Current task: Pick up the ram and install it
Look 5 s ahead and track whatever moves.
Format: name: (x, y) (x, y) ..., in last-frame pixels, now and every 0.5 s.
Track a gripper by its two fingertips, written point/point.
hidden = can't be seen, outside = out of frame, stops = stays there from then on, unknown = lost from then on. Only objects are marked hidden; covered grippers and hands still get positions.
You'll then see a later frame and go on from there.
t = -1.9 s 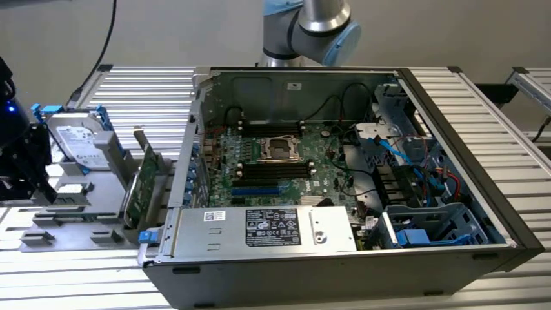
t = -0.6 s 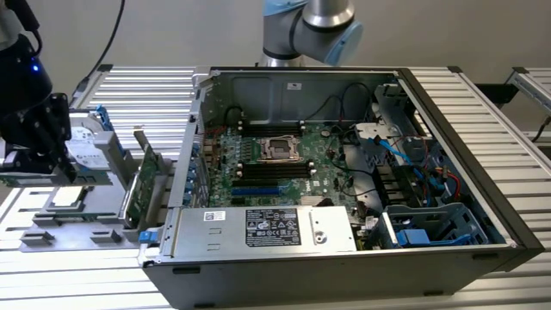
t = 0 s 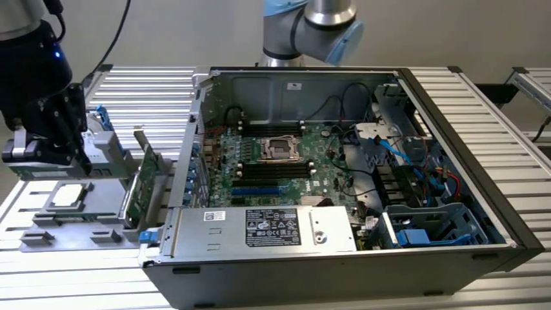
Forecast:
green RAM stick: (73, 171) (85, 165) (98, 159) (110, 152) (129, 150) (148, 149) (167, 148) (185, 147) (203, 147) (219, 146) (231, 142)
gripper: (80, 173)/(79, 175) (94, 167)/(93, 169) (108, 160)/(107, 162) (123, 153)/(122, 155) (140, 148)/(140, 150) (159, 147)/(159, 149) (178, 147)/(178, 149) (194, 150)/(194, 152) (212, 150)/(212, 152) (231, 146)/(231, 148) (248, 143)/(248, 145)

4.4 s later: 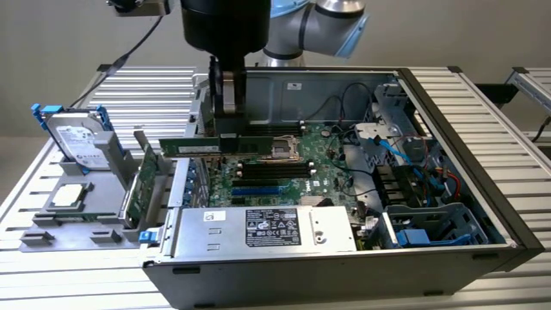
green RAM stick: (217, 146) (228, 143) (240, 140) (251, 136) (260, 133) (263, 129) (267, 125) (271, 121) (275, 118) (278, 115) (281, 112)
gripper: (227, 147)/(227, 149) (245, 143)/(245, 145) (258, 140)/(258, 142) (266, 136)/(266, 138) (270, 132)/(270, 134) (273, 128)/(273, 129) (275, 124)/(276, 125) (279, 120)/(279, 122) (283, 117)/(283, 118) (286, 114)/(286, 115) (288, 111)/(288, 112)

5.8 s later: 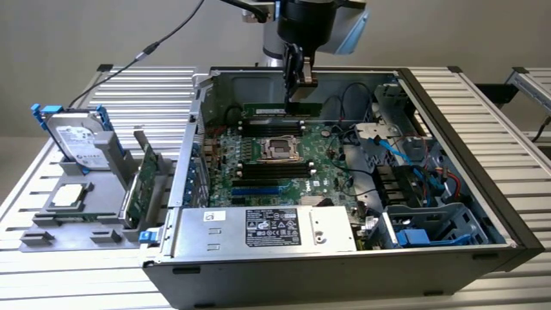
green RAM stick: (282, 110) (282, 110) (282, 110) (282, 110) (282, 112) (281, 115) (280, 119) (280, 123) (280, 127) (279, 131) (279, 134)
gripper: (290, 109)/(290, 110) (290, 109)/(290, 110) (290, 109)/(290, 110) (290, 109)/(290, 110) (290, 109)/(290, 111) (289, 113)/(289, 115) (287, 117)/(288, 119) (287, 121)/(287, 123) (287, 127)/(287, 128) (286, 131)/(287, 132) (286, 134)/(286, 136)

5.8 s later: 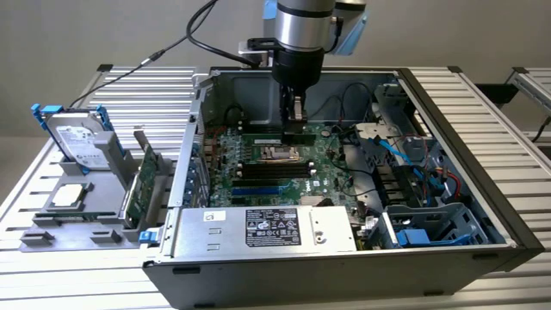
green RAM stick: (279, 140) (278, 144) (277, 147) (277, 150) (276, 154) (276, 157) (276, 160) (275, 162) stops
gripper: (286, 139)/(286, 141) (285, 143)/(285, 144) (284, 146)/(285, 147) (284, 149)/(284, 151) (283, 153)/(284, 154) (283, 156)/(283, 157) (283, 159)/(283, 160) (282, 161)/(283, 162) stops

